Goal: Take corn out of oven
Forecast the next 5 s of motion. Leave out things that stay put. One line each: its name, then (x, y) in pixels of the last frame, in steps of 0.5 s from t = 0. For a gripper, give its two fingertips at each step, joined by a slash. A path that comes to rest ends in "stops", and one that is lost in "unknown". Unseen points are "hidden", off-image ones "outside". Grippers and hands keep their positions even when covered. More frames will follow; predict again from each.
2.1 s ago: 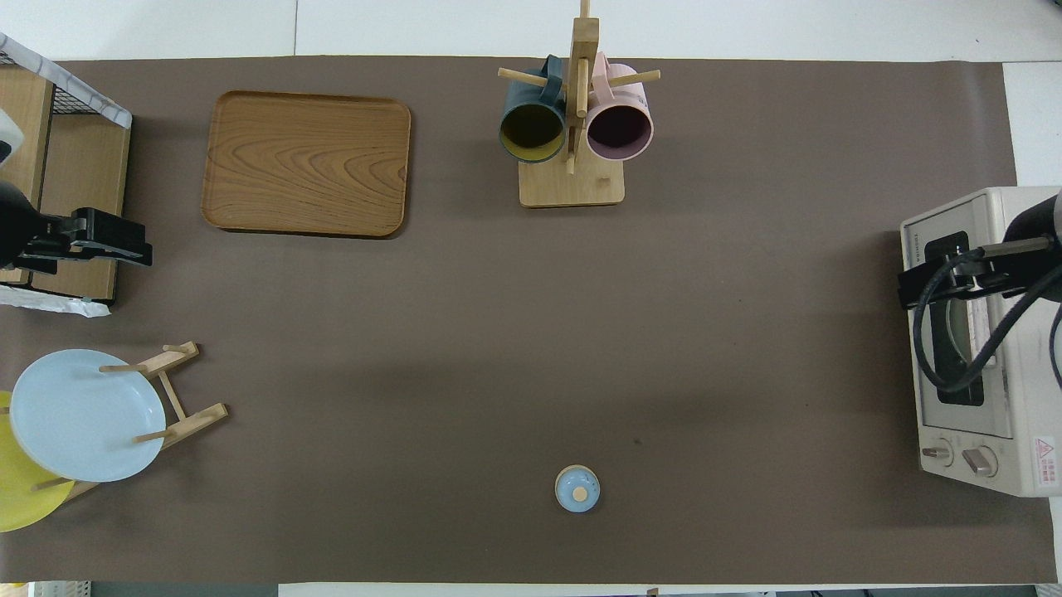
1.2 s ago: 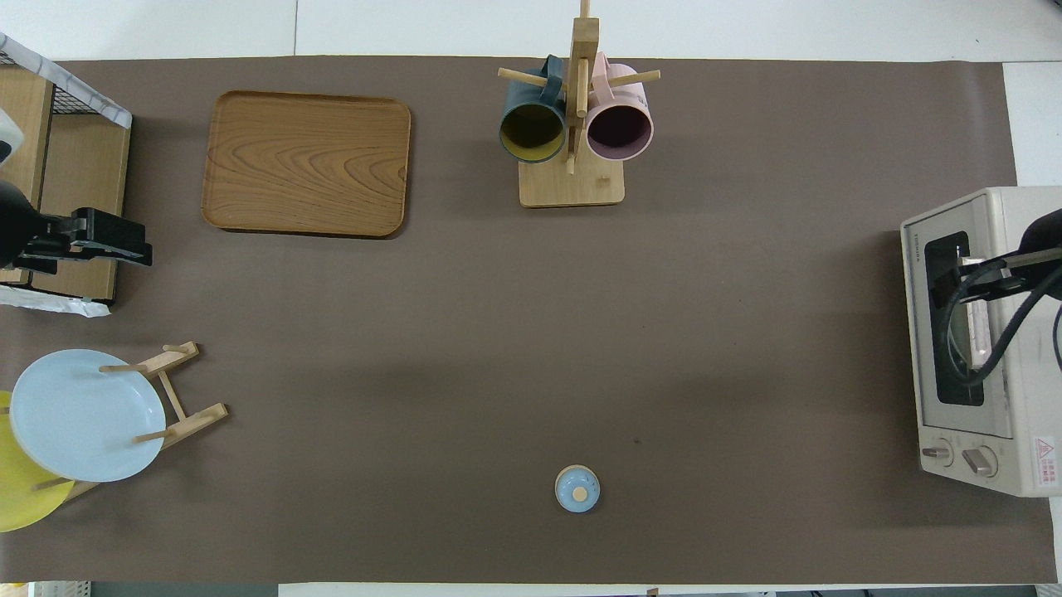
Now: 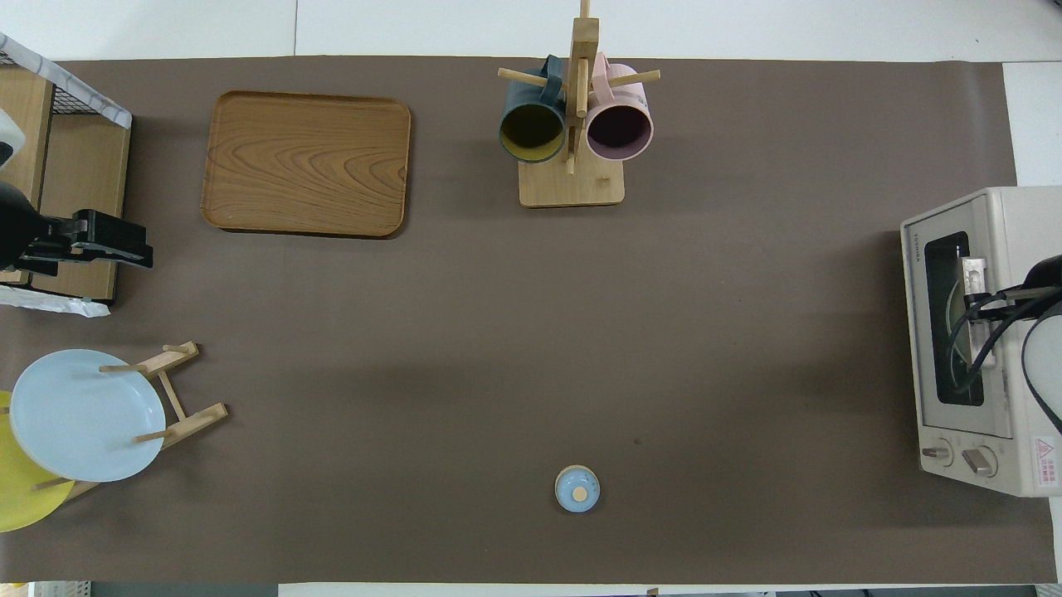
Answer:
cream toaster oven: (986, 338) (986, 338) (984, 338) (970, 338) (956, 337) (949, 337) stops
yellow corn cob: hidden hidden (966, 325) hidden hidden hidden (966, 325) hidden (934, 321) stops
robot's right gripper: (977, 314)/(976, 314) (977, 317)/(976, 317) (938, 318)/(937, 318) (860, 310)/(859, 310) (818, 311)/(818, 311) (797, 315)/(796, 315) (762, 318)/(762, 319) (811, 312)/(810, 312) (902, 342)/(893, 342) (896, 341)/(877, 341) (898, 341)/(877, 342)

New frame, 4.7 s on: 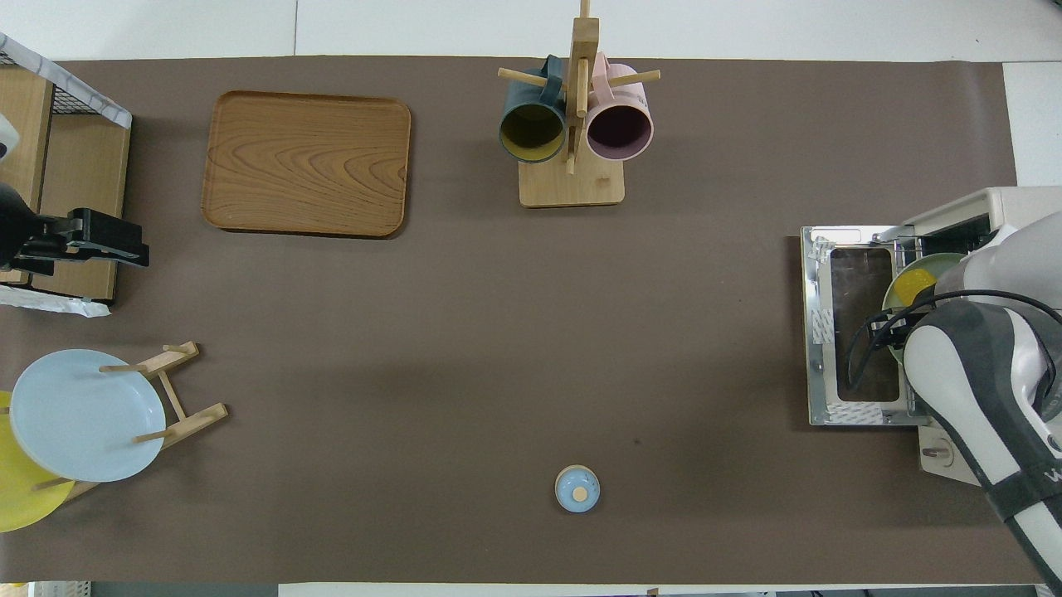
pale green plate: (946, 317) (949, 322) (951, 326) (905, 308) hidden hidden (608, 353) stops
yellow corn cob: (934, 322) (939, 328) (941, 332) (905, 307) hidden hidden (631, 371) hidden (601, 358) stops
robot's left gripper: (137, 253)/(47, 262) (136, 245)/(46, 255) (139, 244)/(49, 253) (141, 243)/(50, 251) (139, 241)/(48, 250) (138, 240)/(48, 249) (141, 242)/(52, 250) (149, 246)/(61, 255) (187, 263)/(101, 268) (317, 289)/(236, 293) (469, 326)/(395, 338)
robot's right gripper: (895, 342)/(873, 343) (899, 342)/(884, 344) (895, 343)/(891, 344) (846, 327)/(844, 328) (700, 352)/(698, 352) (601, 362)/(600, 362) (551, 359)/(549, 359) (548, 332)/(514, 333) (594, 324)/(576, 325) (733, 337)/(732, 337) (797, 361)/(797, 361)

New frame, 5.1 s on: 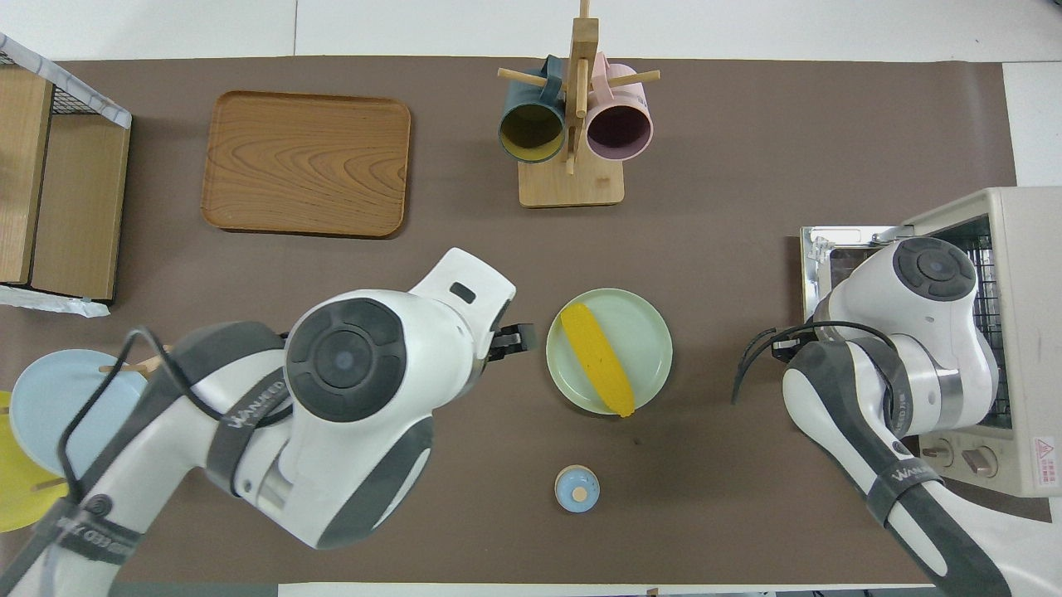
cream toaster oven: (948, 337) (954, 337) (980, 338) stops
yellow corn cob: (601, 358) (601, 358) (601, 358) (601, 358) (601, 357) (568, 314) (393, 228) (317, 176) (285, 148) (295, 148) (301, 148)
robot's left gripper: (514, 337)/(443, 351) (601, 350)/(538, 369) (622, 329)/(567, 352) (616, 326)/(562, 348) (609, 336)/(578, 349) (580, 291)/(548, 303) (404, 200)/(368, 208) (296, 151)/(261, 155) (301, 132)/(270, 133) (310, 134)/(273, 135) (274, 111)/(212, 114)
robot's right gripper: (799, 363)/(798, 363) (808, 362)/(807, 362) (912, 348)/(911, 348) (986, 340)/(985, 340) (989, 298)/(969, 301) (953, 286)/(926, 291) (955, 279)/(911, 289) (978, 271)/(899, 289) (965, 275)/(879, 296) (996, 279)/(905, 294) (1010, 280)/(917, 292)

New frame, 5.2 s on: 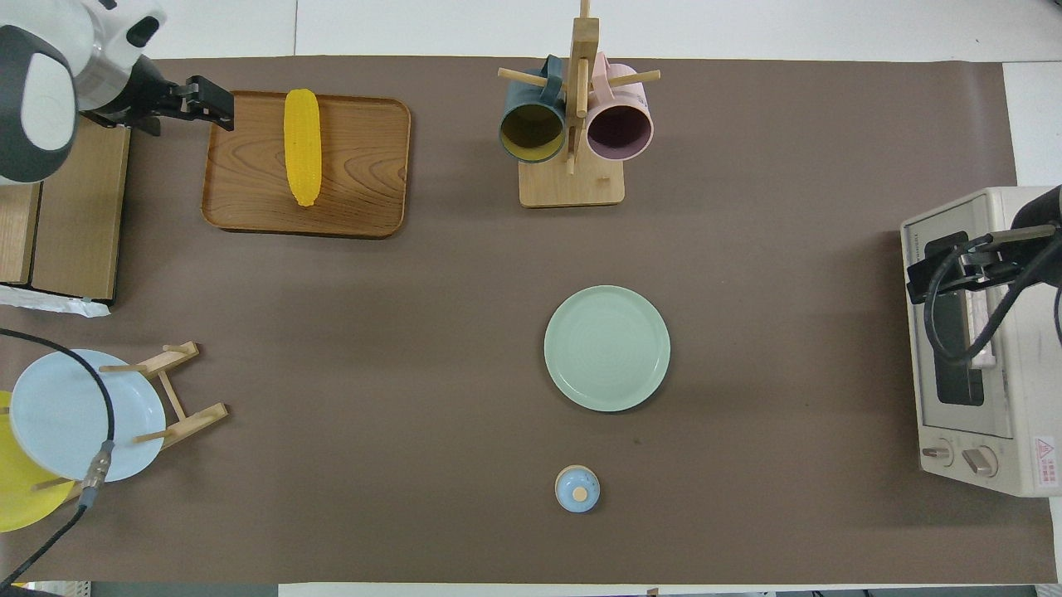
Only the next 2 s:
robot's left gripper: (222, 119)/(153, 125) (141, 185)/(52, 191) (113, 278)/(17, 286) (121, 269)/(28, 277) (127, 249)/(37, 258)

